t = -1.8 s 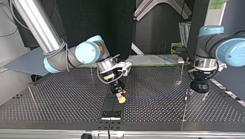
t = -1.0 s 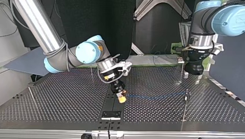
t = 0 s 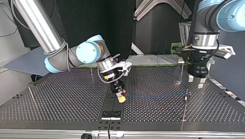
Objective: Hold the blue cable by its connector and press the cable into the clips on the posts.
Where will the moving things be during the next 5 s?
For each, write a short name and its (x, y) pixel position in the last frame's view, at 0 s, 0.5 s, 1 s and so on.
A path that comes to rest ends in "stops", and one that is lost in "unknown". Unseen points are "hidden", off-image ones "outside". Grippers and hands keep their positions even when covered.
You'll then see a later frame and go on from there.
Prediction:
robot's left gripper: (196, 84) (192, 85) (189, 85) (188, 85) (187, 84) (183, 86) (180, 94) (174, 97) (174, 99) stops

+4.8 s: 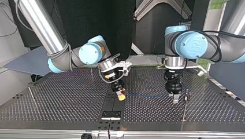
blue cable with connector: (163, 87) (162, 86) (162, 85) (160, 80) (159, 75) (157, 70) (155, 67) (154, 66) (152, 65) (151, 63) (149, 62)
robot's left gripper: (174, 99) (174, 98) (170, 94) (158, 88) (148, 79) (145, 73) (139, 68) (134, 63) (132, 59) (130, 54) (127, 51)
robot's right gripper: (123, 95) (123, 95) (123, 94) (120, 85) (118, 80) (113, 75) (111, 68) (109, 57) (106, 47) (102, 41) (98, 40)

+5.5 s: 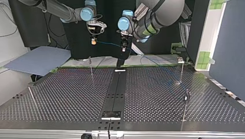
blue cable with connector: (148, 61) (147, 63) (144, 63) (142, 64) (140, 64) (140, 65) (140, 65) (140, 66) (140, 67) (140, 68) (141, 69)
robot's left gripper: (124, 51) (120, 52) (113, 53) (105, 53) (104, 53) (103, 57) (102, 57) (102, 58) (101, 59) (102, 62) (101, 66)
robot's right gripper: (95, 41) (90, 44) (83, 49) (76, 51) (72, 53) (74, 53) (72, 56) (72, 55) (72, 56) (71, 59) (71, 60)

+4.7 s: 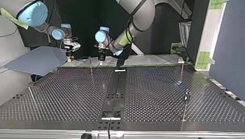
robot's left gripper: (101, 64) (101, 66) (102, 66) (104, 63) (102, 66) (101, 66) (99, 63) (96, 60) (93, 57) (92, 55) (93, 55)
robot's right gripper: (71, 59) (72, 61) (72, 62) (70, 63) (70, 64) (70, 64) (71, 64) (72, 64) stops

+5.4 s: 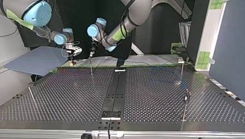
robot's left gripper: (92, 54) (93, 53) (90, 53) (91, 57) (95, 54) (98, 53) (102, 50) (105, 50) (108, 48) (113, 44) (120, 35)
robot's right gripper: (73, 63) (74, 63) (73, 63) (74, 63) (74, 63) (74, 63) (74, 63) (74, 63) (74, 63) (73, 64) (68, 64)

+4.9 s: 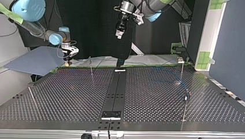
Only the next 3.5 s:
blue cable with connector: (139, 65) (136, 66) (135, 67) stops
robot's left gripper: (119, 36) (126, 28) (131, 23) stops
robot's right gripper: (69, 64) (65, 68) (61, 73) stops

